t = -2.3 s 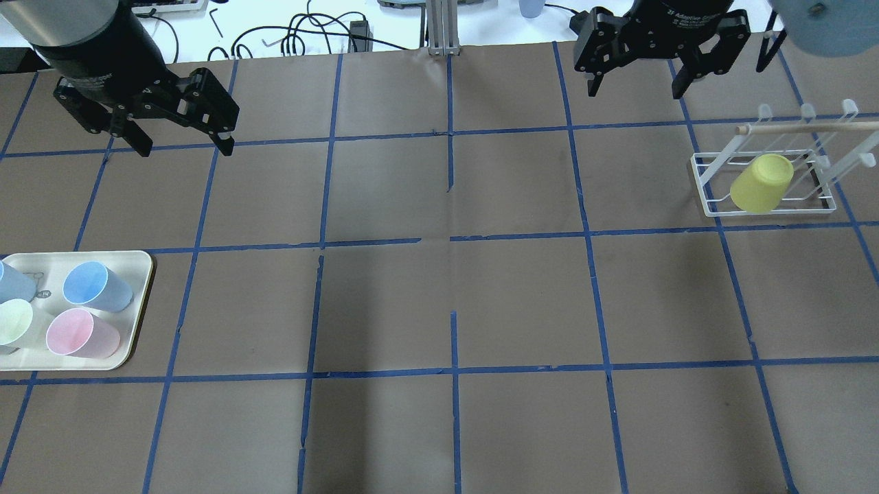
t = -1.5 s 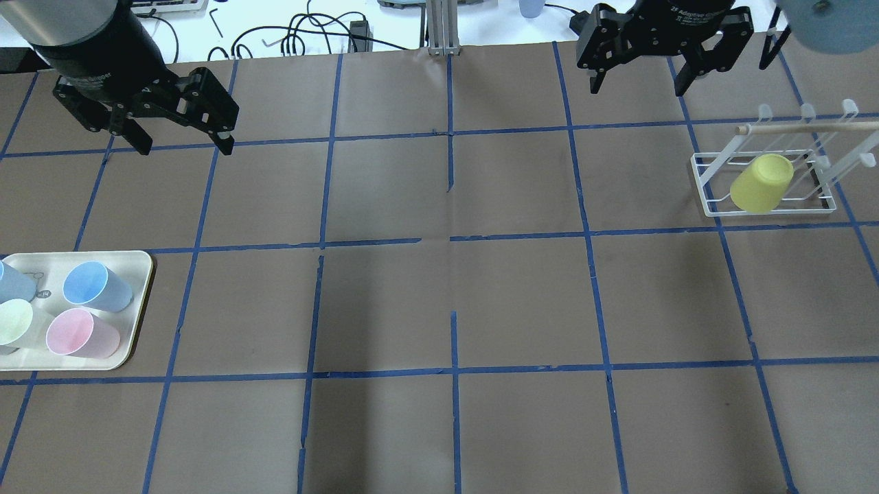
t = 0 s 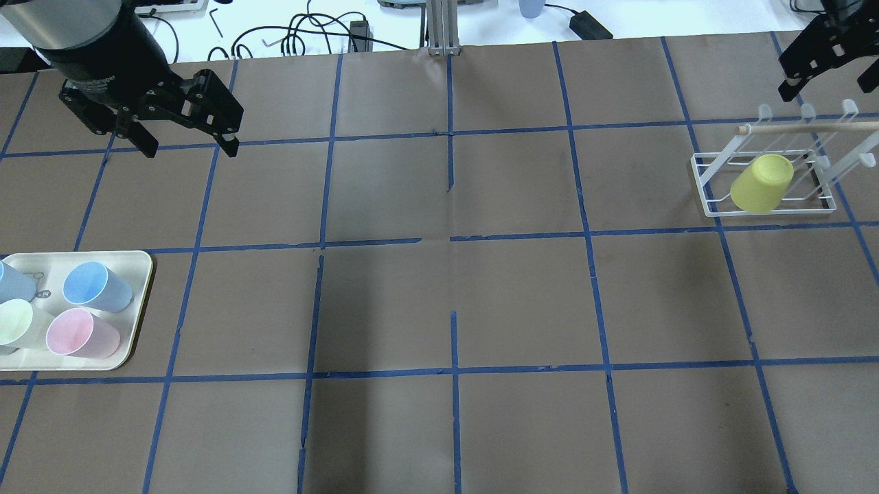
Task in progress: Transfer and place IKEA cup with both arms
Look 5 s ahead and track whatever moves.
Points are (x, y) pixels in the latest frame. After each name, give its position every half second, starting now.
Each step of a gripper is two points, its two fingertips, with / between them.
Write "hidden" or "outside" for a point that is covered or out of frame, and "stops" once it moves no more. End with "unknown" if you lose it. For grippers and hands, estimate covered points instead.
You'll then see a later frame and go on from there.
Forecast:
yellow plastic cup: (762, 182) (762, 182) (762, 182) (762, 182) (762, 182) (761, 183) (768, 176) (786, 161) (801, 146) (763, 135) (682, 131)
robot's left gripper: (158, 152)/(233, 150) (160, 154)/(234, 152) (160, 154)/(234, 152) (159, 155)/(234, 153) (160, 155)/(234, 154) (159, 156)/(233, 153) (158, 155)/(233, 153) (157, 153)/(231, 151) (156, 152)/(231, 150) (173, 152)/(245, 147) (186, 151)/(245, 129)
robot's right gripper: (780, 100)/(851, 94) (759, 130)/(821, 123) (749, 146)/(808, 139) (748, 163)/(807, 155) (740, 175)/(798, 168) (736, 181)/(791, 174) (742, 179)/(784, 174) (754, 165)/(797, 159) (779, 143)/(828, 136) (757, 123)/(804, 123) (663, 116)/(696, 138)

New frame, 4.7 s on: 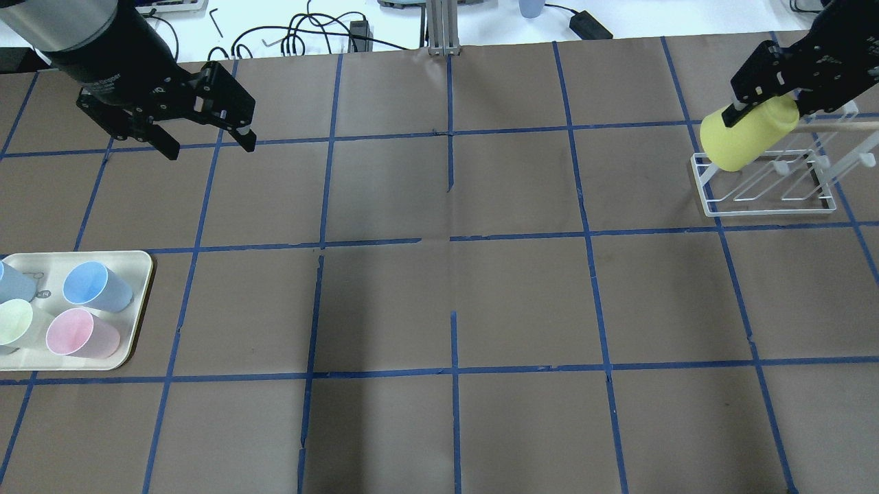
yellow plastic cup: (750, 132) (649, 130) (555, 102) (508, 84) (423, 86) (411, 85) (411, 85) (411, 85) (411, 86) (412, 86) (405, 102)
robot's left gripper: (180, 153)/(250, 144) (194, 152)/(243, 123) (276, 146)/(293, 97) (338, 136)/(329, 78) (393, 140)/(374, 83) (398, 143)/(375, 84) (404, 139)/(383, 88) (411, 130)/(389, 82) (427, 128)/(413, 94) (425, 112)/(423, 106) (424, 107)/(422, 104)
robot's right gripper: (728, 121)/(772, 127) (631, 109)/(660, 138) (544, 69)/(564, 121) (452, 48)/(471, 110) (408, 51)/(429, 113) (404, 49)/(426, 111) (404, 48)/(426, 110) (404, 48)/(425, 110) (403, 49)/(425, 111) (403, 49)/(425, 110) (406, 12)/(434, 105)

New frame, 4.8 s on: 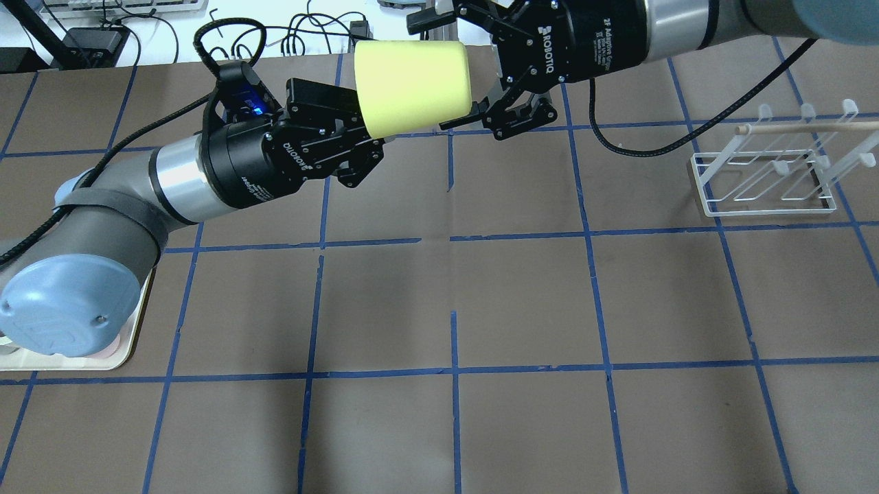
yellow plastic cup: (412, 86) (395, 126) (378, 165) (318, 201) (220, 235) (129, 254) (58, 246) (12, 250) (10, 264) (20, 271) (28, 276)
robot's left gripper: (424, 108)/(422, 104) (422, 106)/(421, 103) (399, 160)/(399, 158) (313, 228)/(314, 227) (211, 259)/(213, 259) (97, 254)/(100, 254) (9, 236)/(11, 237) outside outside (13, 263)/(13, 264) (28, 266)/(28, 267)
robot's right gripper: (406, 32)/(434, 116) outside/(437, 80) (471, 12)/(500, 90) (539, 100)/(589, 143) (600, 142)/(668, 166) (590, 139)/(664, 149) (584, 123)/(656, 124) (586, 137)/(658, 132) stops

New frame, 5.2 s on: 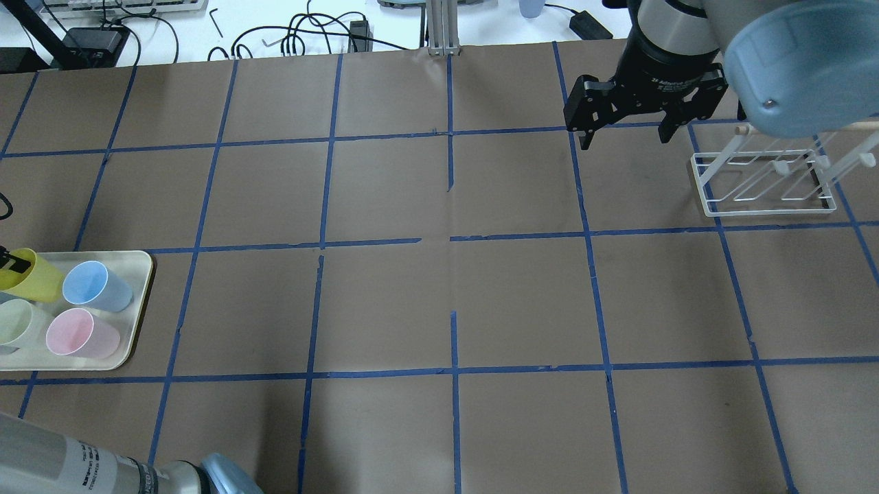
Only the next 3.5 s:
yellow plastic cup: (32, 277) (42, 282) (45, 283) stops
robot's left gripper: (33, 269)/(33, 270) (42, 273)/(42, 275) (37, 267)/(46, 282) (22, 256)/(33, 273) outside/(18, 250) (25, 169)/(57, 187) (105, 133)/(157, 144) (160, 140)/(229, 144)

